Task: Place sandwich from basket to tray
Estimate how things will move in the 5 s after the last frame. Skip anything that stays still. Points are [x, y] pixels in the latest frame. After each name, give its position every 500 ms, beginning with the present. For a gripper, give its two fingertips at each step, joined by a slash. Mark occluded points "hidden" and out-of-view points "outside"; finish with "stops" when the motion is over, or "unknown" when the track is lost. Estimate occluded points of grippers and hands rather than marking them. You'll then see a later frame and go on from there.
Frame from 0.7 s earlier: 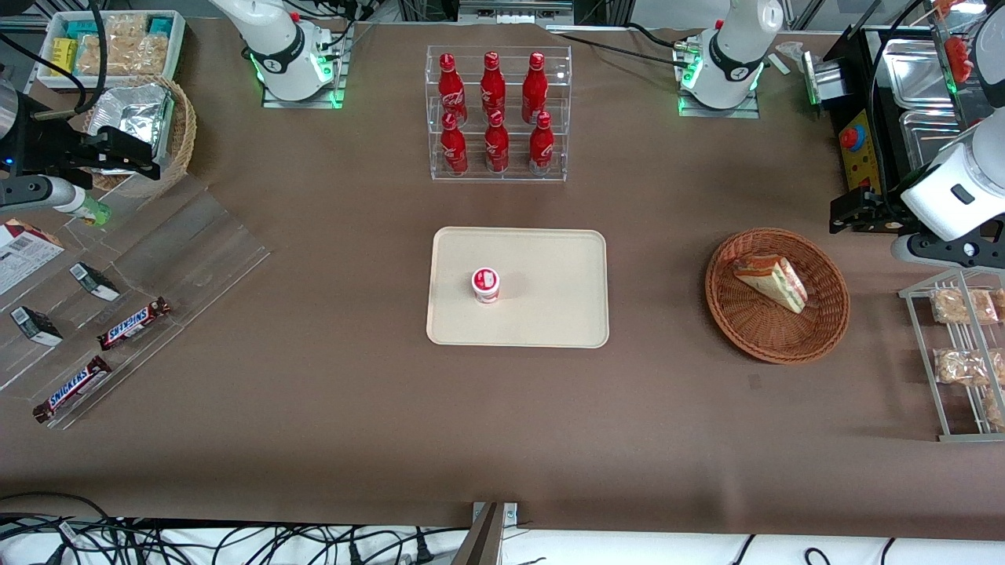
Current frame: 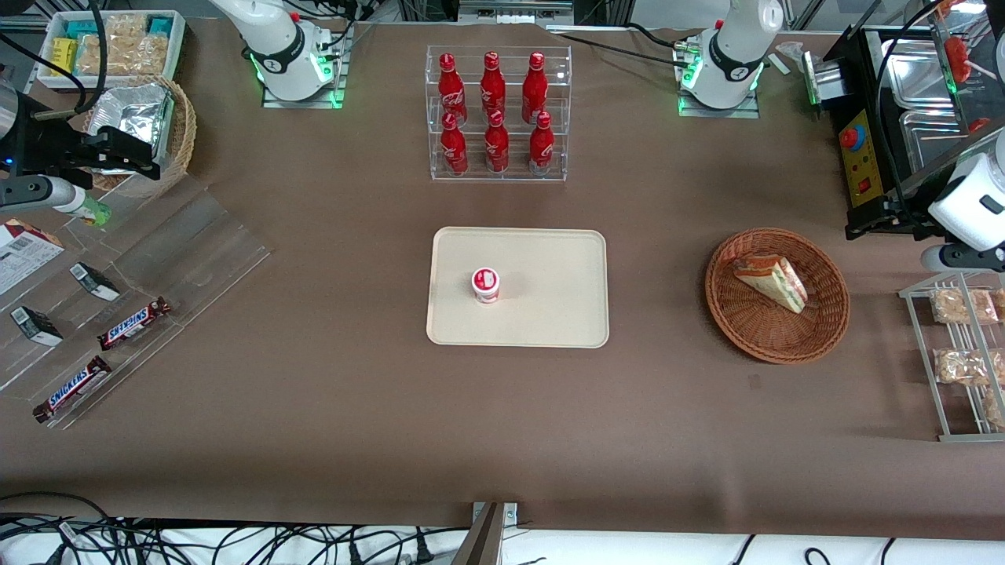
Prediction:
wrapped triangular sandwich: [773, 281] [773, 281] [773, 281] [773, 281] [773, 281] [773, 281] [773, 281] [791, 281] [796, 277] [752, 265] [663, 272]
gripper: [849, 235]/[912, 235] [818, 264]/[867, 248] [798, 276]/[835, 249] [785, 283]/[813, 253] [772, 290]/[798, 259] [761, 293]/[786, 263] [766, 286]/[777, 274] [785, 280]/[791, 274] [816, 269]/[825, 263] [757, 254]/[768, 253] [657, 255]/[667, 256]

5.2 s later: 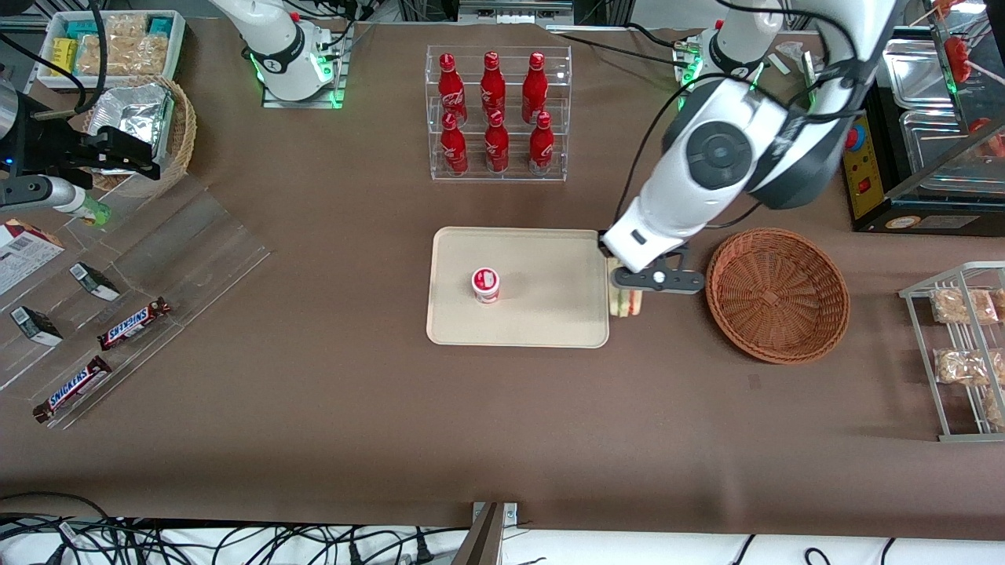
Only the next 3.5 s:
wrapped triangular sandwich: [623, 279] [588, 287] [569, 289] stops
gripper: [618, 260]/[629, 261] [576, 275]/[586, 275] [561, 277]/[569, 277] [560, 275]/[569, 276] [553, 279]/[576, 278] [589, 295]/[638, 284] [658, 282]/[711, 260] [724, 270]/[778, 246]

